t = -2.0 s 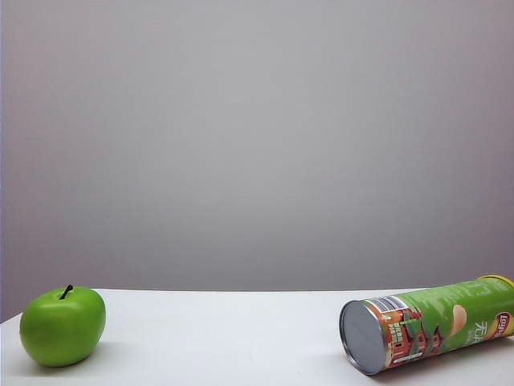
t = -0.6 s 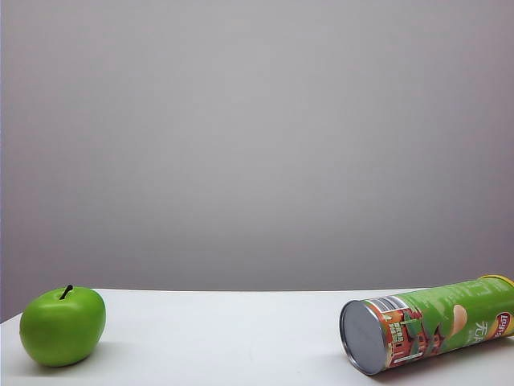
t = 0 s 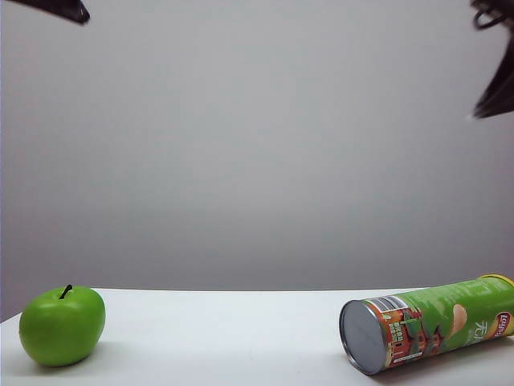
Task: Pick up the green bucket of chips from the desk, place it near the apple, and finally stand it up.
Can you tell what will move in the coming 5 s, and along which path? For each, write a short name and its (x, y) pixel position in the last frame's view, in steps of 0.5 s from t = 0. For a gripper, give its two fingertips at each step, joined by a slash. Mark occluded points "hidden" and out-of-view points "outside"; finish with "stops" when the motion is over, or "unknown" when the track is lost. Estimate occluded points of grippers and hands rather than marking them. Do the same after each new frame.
green chips can: (432, 323) (432, 323) (432, 323) (432, 323) (432, 323) (435, 325) (433, 324) (417, 299) (385, 249) (321, 211) (256, 196)
robot's left gripper: (90, 28)/(93, 26) (102, 43)/(106, 41) (104, 43)/(107, 41) (103, 48)/(106, 46) (103, 48)/(106, 46) (102, 49)/(105, 46) (102, 51)/(105, 49) (104, 60)/(107, 58) (106, 58)/(109, 56) (110, 60)/(114, 58) (116, 60)/(130, 52)
robot's right gripper: (464, 111)/(465, 112) (409, 174)/(410, 175) (419, 198)/(477, 237) (413, 238)/(474, 280) (432, 261)/(491, 304) (442, 292)/(501, 336) (437, 302)/(488, 344) (443, 303)/(476, 330) (367, 214)/(394, 231) (267, 153)/(289, 167) (221, 110)/(243, 119)

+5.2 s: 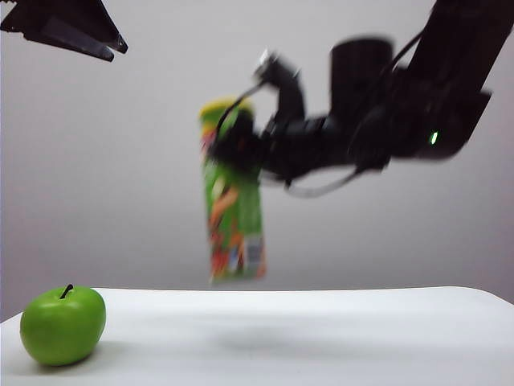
green chips can: (232, 191) (199, 228) (189, 248) (173, 255) (160, 258) (167, 259) (172, 260) stops
robot's left gripper: (116, 65)/(130, 56) (75, 59)/(87, 47) outside outside outside outside outside (0, 0)/outside outside outside outside
robot's right gripper: (199, 154)/(222, 161) (164, 183)/(191, 188) (155, 201)/(183, 205) (138, 208)/(168, 211) (134, 214)/(165, 217) (136, 216)/(167, 219) (127, 250)/(182, 251) (134, 235)/(187, 239) (190, 226)/(240, 246) (361, 72)/(362, 72) outside

